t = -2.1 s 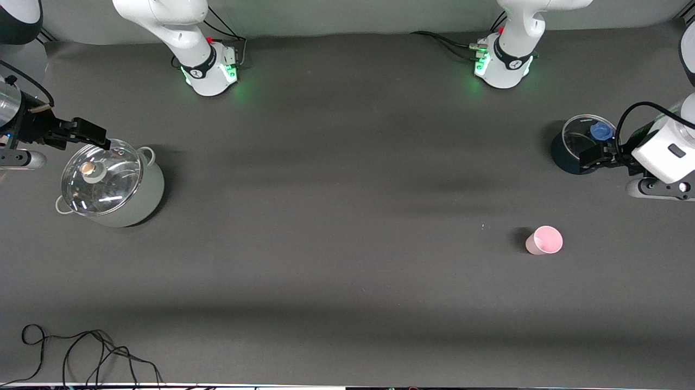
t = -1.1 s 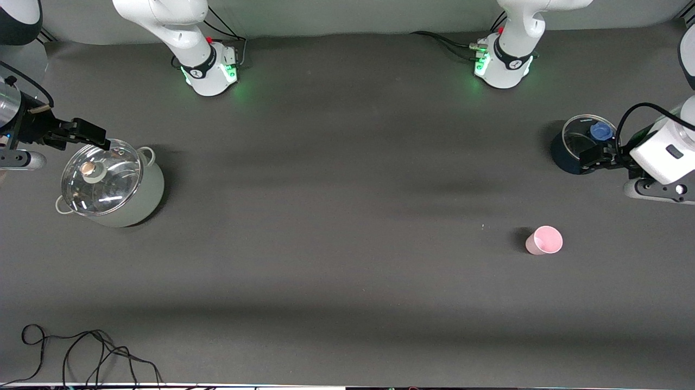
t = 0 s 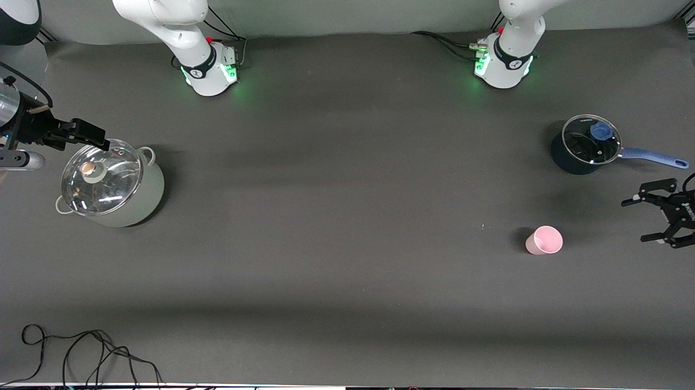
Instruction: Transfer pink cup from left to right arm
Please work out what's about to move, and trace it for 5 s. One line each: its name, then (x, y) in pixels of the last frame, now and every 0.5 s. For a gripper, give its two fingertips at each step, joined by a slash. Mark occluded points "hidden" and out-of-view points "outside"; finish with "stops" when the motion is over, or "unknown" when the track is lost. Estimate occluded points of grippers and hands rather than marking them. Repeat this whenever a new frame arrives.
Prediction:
pink cup: (544, 241) (544, 241) (544, 241) (544, 241) (544, 241) (544, 241) (546, 243) (538, 250) (491, 242) (434, 209) (368, 149)
robot's left gripper: (623, 205)/(641, 238) (607, 209)/(619, 241) (578, 220)/(589, 250) (556, 226)/(568, 254) (539, 228)/(551, 255) (526, 232)/(539, 260) (526, 238)/(535, 257) (523, 249)/(531, 270) (469, 232)/(477, 254) (418, 203)/(424, 227) (352, 145)/(356, 169)

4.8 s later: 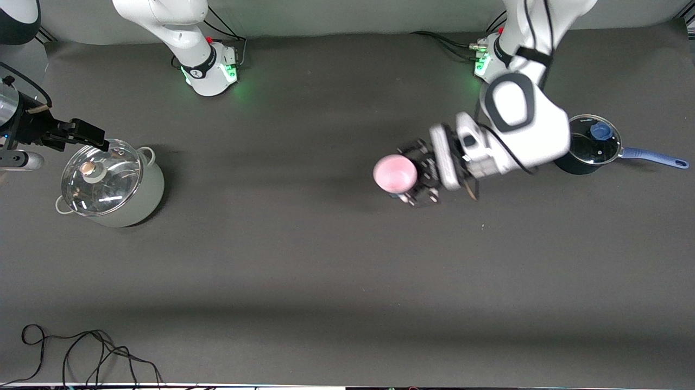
pink cup: (395, 174) (338, 121) (333, 116) (328, 111) (329, 111) (330, 112) (331, 114) (333, 117) stops
robot's left gripper: (384, 172)/(389, 197) (332, 123)/(335, 147) (327, 117)/(330, 141) (322, 112)/(325, 137) (322, 112)/(325, 137) (322, 113)/(325, 137) (323, 114)/(327, 139) (326, 118)/(330, 143) stops
robot's right gripper: (66, 147)/(107, 148) (66, 147)/(106, 148) (63, 150)/(104, 149) (81, 150)/(116, 155) (143, 127)/(172, 145) (224, 98)/(251, 123) (275, 101)/(303, 127) (288, 94)/(312, 123) (300, 84)/(320, 117) (316, 80)/(337, 111) (324, 98)/(330, 108)

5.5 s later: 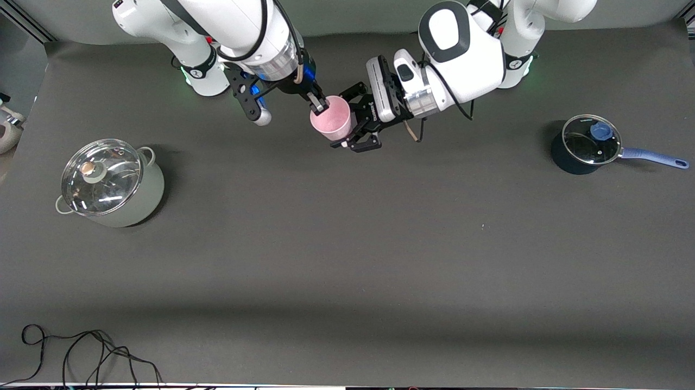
pink cup: (331, 118) (284, 134) (237, 149) (204, 168) (199, 195) (195, 214) (189, 218) stops
robot's left gripper: (325, 118)/(330, 145) (332, 118)/(341, 155) (385, 145)/(390, 182) (504, 136)/(506, 168) (586, 143)/(606, 170) (615, 148)/(650, 162) (599, 166)/(641, 169) (577, 167)/(619, 168) (569, 167)/(611, 169) stops
robot's right gripper: (324, 104)/(325, 105) (317, 105)/(318, 106) (237, 125)/(238, 125) (180, 168)/(181, 168) (182, 201)/(182, 201) (185, 210)/(186, 210) (177, 214)/(177, 214) (164, 215)/(181, 219) (140, 206)/(170, 211) (65, 170)/(102, 175) (35, 155)/(79, 160)

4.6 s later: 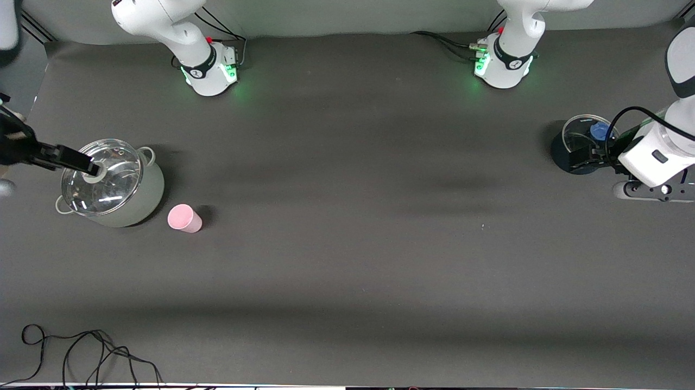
robot's left gripper: (572, 168)/(614, 170) (572, 171)/(614, 173) (574, 179)/(618, 181) stops
robot's right gripper: (59, 166)/(97, 171) (35, 156)/(79, 162) (43, 164)/(83, 169) (43, 165)/(83, 170) (29, 164)/(69, 171) (29, 170)/(65, 176) (31, 171)/(69, 175) (31, 171)/(69, 175) (31, 173)/(69, 178) (36, 165)/(72, 169) (44, 154)/(80, 157)

